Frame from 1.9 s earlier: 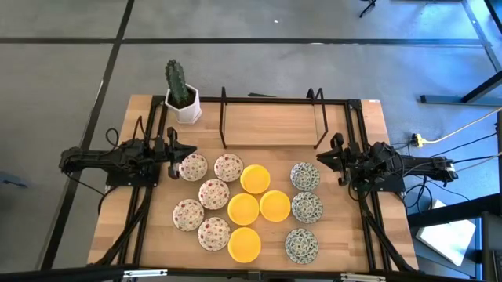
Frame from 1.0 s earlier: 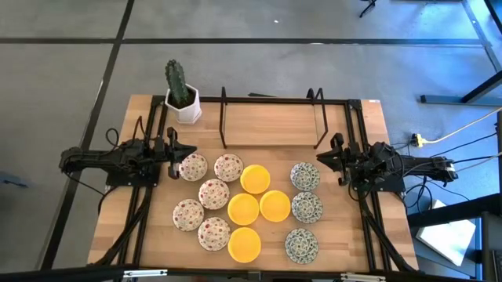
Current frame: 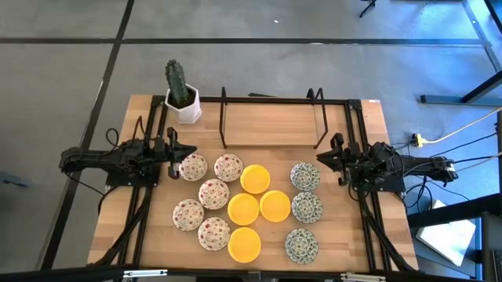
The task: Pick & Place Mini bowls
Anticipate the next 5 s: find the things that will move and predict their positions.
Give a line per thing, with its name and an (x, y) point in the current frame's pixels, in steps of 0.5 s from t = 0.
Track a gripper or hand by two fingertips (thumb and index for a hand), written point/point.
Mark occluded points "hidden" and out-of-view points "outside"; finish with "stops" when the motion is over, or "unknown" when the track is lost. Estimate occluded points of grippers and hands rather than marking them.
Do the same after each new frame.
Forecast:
robot's left gripper: (197, 148)/(197, 149) (197, 148)/(197, 149) (197, 148)/(197, 148) (191, 142)/(191, 142) (178, 125)/(178, 125) (191, 114)/(191, 114) (191, 132)/(191, 132) (188, 135)/(192, 143) (193, 141)/(195, 152) (197, 148)/(198, 159) (198, 147)/(198, 158)

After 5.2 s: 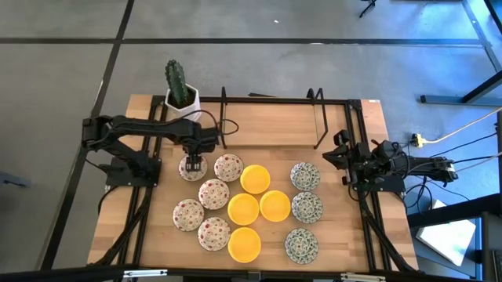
red floral mini bowl: (193, 167) (193, 167) (192, 166) (204, 160) (215, 154) (229, 144) (254, 117) (267, 96) (263, 95) (255, 107) (249, 115)
robot's left gripper: (197, 148)/(196, 159) (193, 150)/(193, 160) (193, 155)/(193, 156) (194, 149)/(194, 149) (204, 140)/(204, 141) (226, 124)/(227, 125) (251, 100)/(251, 100) (259, 76)/(259, 76) (258, 75)/(258, 75) (250, 95)/(250, 96) (248, 104)/(248, 104)

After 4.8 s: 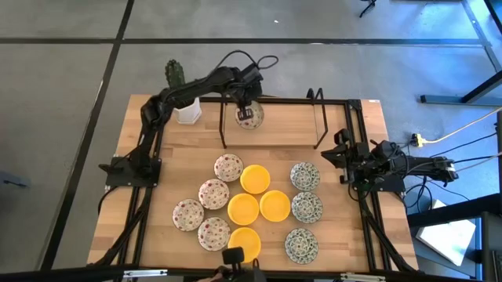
human hand: (215, 280)/(221, 274) (215, 280)/(220, 274) (213, 280)/(217, 272) (213, 280)/(218, 271) (214, 280)/(217, 267) (215, 280)/(216, 263) outside outside outside outside outside
robot's left gripper: (248, 103)/(248, 104) (248, 104)/(248, 104) (243, 107)/(243, 107) (243, 109)/(243, 109) (243, 109)/(244, 110) (242, 105)/(243, 110) (247, 97)/(248, 106) (230, 100)/(232, 105) (216, 139)/(216, 139) (213, 155)/(213, 156) (211, 168)/(211, 168)

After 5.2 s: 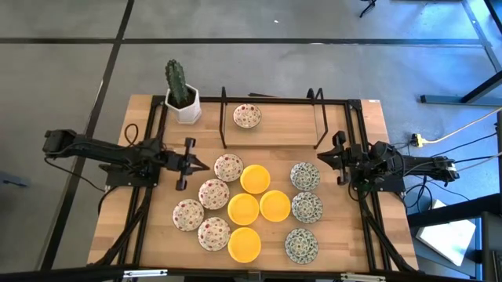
robot's left gripper: (210, 168)/(210, 168) (202, 166)/(202, 166) (199, 167)/(199, 167) (199, 166)/(199, 166) (192, 147)/(192, 148) (196, 150)/(196, 150) stops
robot's right gripper: (317, 157)/(317, 156) (317, 157)/(317, 156) (317, 157)/(317, 156) (317, 158)/(317, 156) (324, 157)/(323, 156) (298, 153)/(298, 152) (296, 166)/(295, 159) (299, 162)/(299, 156) (306, 166)/(306, 160) stops

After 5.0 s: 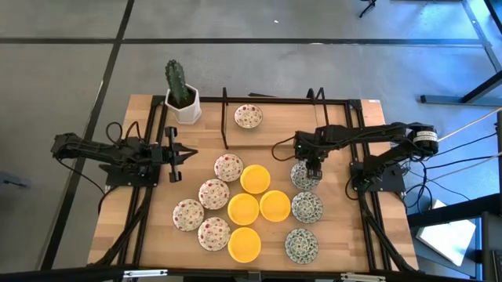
blue patterned mini bowl: (305, 175) (304, 177) (302, 178) (301, 179) (300, 178) (298, 175) (296, 173) (294, 154) (292, 124) (292, 112) (293, 113)
robot's right gripper: (305, 167)/(305, 161) (305, 165)/(305, 164) (299, 164)/(299, 164) (300, 166)/(300, 164) (298, 169)/(298, 162) (299, 168)/(299, 162) (296, 164)/(296, 163) (284, 132)/(284, 131) (300, 98)/(300, 98) (298, 103)/(298, 102) (298, 104)/(299, 103)

